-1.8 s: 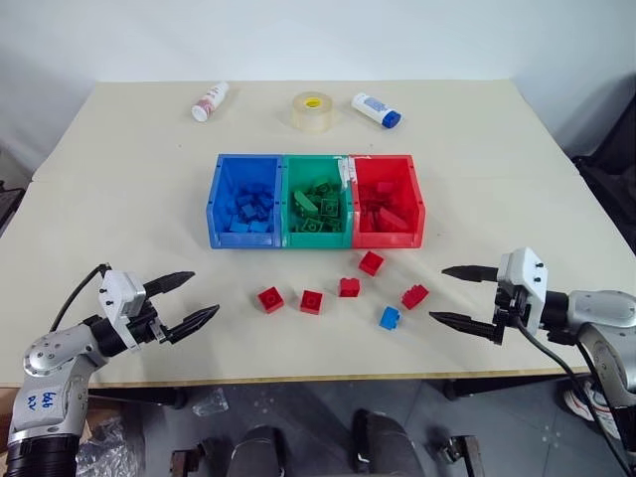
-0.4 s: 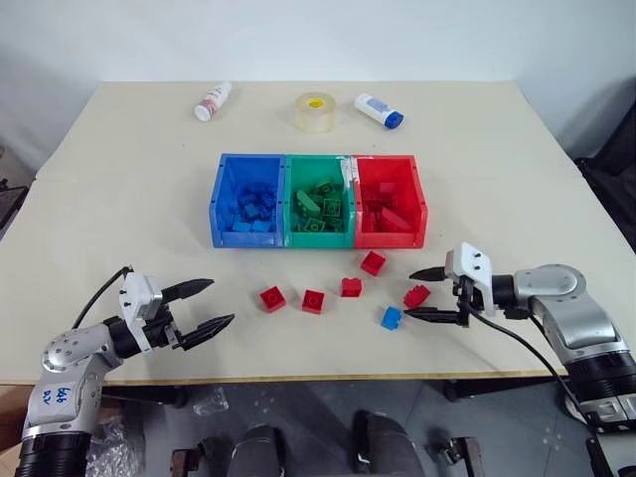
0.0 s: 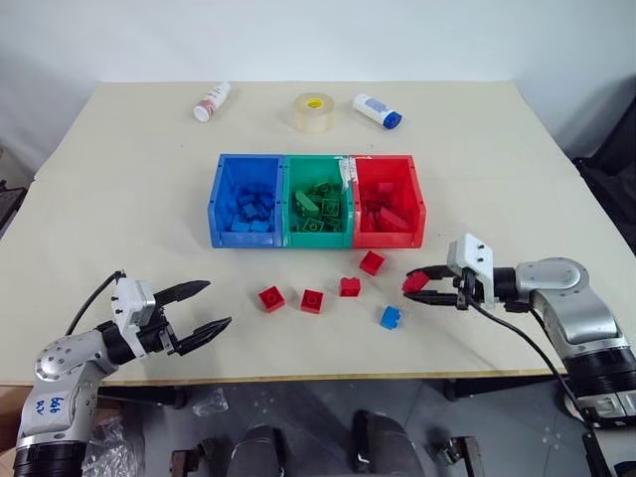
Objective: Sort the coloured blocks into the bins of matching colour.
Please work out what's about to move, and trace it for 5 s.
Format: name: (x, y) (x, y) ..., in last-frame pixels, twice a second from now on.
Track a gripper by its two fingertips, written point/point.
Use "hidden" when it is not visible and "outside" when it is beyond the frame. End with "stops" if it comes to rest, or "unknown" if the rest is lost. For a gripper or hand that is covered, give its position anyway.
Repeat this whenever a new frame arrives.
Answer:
red block: (415, 282) (389, 182) (384, 197) (382, 204) (382, 204) (382, 204) (382, 204) hidden hidden (371, 202) (377, 203)
blue block: (391, 318) (391, 318) (391, 318) (391, 318) (391, 318) (391, 315) (369, 287) (305, 222) (245, 197) (243, 197) (250, 196)
left gripper: (211, 282)/(232, 318) (240, 271)/(251, 320) (244, 275)/(251, 324) (244, 274)/(249, 323) (246, 280)/(251, 329) (247, 288)/(253, 338) (246, 290)/(254, 340) (246, 284)/(255, 334) (245, 280)/(254, 330) (246, 279)/(255, 329) (248, 276)/(255, 325)
right gripper: (406, 274)/(403, 294) (390, 167)/(371, 193) (419, 224)/(405, 262) (444, 266)/(434, 312) (416, 288)/(411, 335) (384, 298)/(382, 331) (358, 276)/(355, 298) (298, 208)/(291, 233) (253, 142)/(228, 182) (345, 233)/(338, 273) (423, 257)/(412, 296)

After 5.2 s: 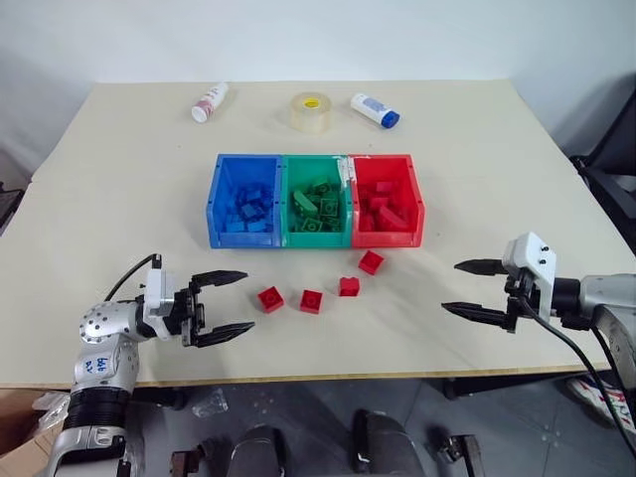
red block: (372, 263) (372, 263) (374, 257) (379, 241) (375, 215) (374, 205) stops
red block: (350, 287) (350, 287) (350, 287) (350, 287) (350, 287) (350, 287) (350, 287) (358, 263) (380, 203) (392, 192) (392, 203)
left gripper: (248, 274)/(255, 323) (245, 284)/(253, 334) (244, 289)/(253, 341) (244, 289)/(253, 340) (247, 283)/(256, 333) (247, 280)/(255, 330) (246, 283)/(253, 332) (239, 288)/(247, 338) (227, 284)/(237, 333) (232, 279)/(241, 328) (231, 278)/(240, 326)
right gripper: (454, 266)/(441, 305) (405, 261)/(389, 294) (383, 251)/(367, 277) (386, 240)/(369, 252) (398, 231)/(379, 260) (422, 267)/(410, 308) (386, 275)/(378, 314) (357, 254)/(348, 282) (384, 196)/(370, 211) (404, 188)/(385, 215) (428, 233)/(411, 274)

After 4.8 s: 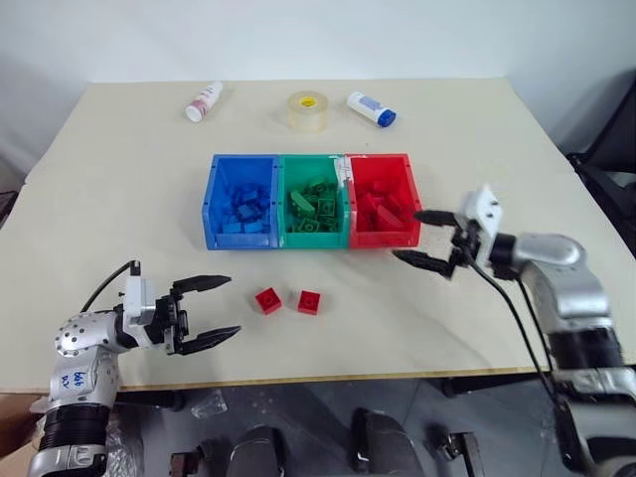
red block: (392, 203) (394, 204) (395, 205) (395, 205) (395, 205) (395, 205) (395, 205) (395, 205) (395, 205) (399, 205) (404, 206)
red block: (311, 302) (311, 302) (311, 302) (311, 301) (325, 280) (349, 246) (373, 212) (373, 212) (373, 212) (378, 213) (383, 213)
red block: (270, 300) (270, 300) (270, 300) (270, 300) (270, 300) (270, 300) (270, 300) (270, 300) (270, 300) (326, 246) (381, 193)
left gripper: (232, 278)/(241, 327) (230, 277)/(238, 326) (233, 282)/(240, 331) (230, 289)/(240, 338) (227, 290)/(238, 339) (226, 287)/(237, 335) (225, 284)/(237, 331) (239, 278)/(255, 322) (268, 269)/(285, 308) (327, 224)/(342, 255) (385, 178)/(398, 201)
right gripper: (412, 215)/(392, 252) (452, 261)/(441, 306) (387, 276)/(379, 320) (319, 284)/(312, 315) (336, 285)/(330, 312) (379, 274)/(372, 310) (421, 263)/(414, 307) (431, 267)/(425, 311) (426, 262)/(419, 306) (430, 263)/(419, 306) (434, 263)/(418, 306)

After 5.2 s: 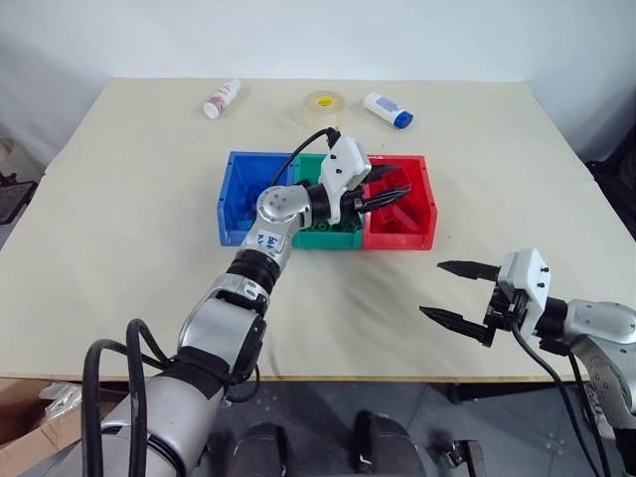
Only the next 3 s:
red block: (396, 180) (406, 244) (417, 308) (419, 321) (419, 321) (415, 282) (406, 218)
left gripper: (399, 167)/(412, 188) (347, 194)/(359, 223) (295, 220)/(306, 257) (252, 257)/(260, 298) (248, 267)/(256, 308) stops
right gripper: (436, 264)/(419, 307) (439, 267)/(424, 309) (443, 269)/(428, 312) (481, 296)/(472, 343) (452, 294)/(444, 340) (419, 261)/(408, 297) (406, 206)/(392, 229)

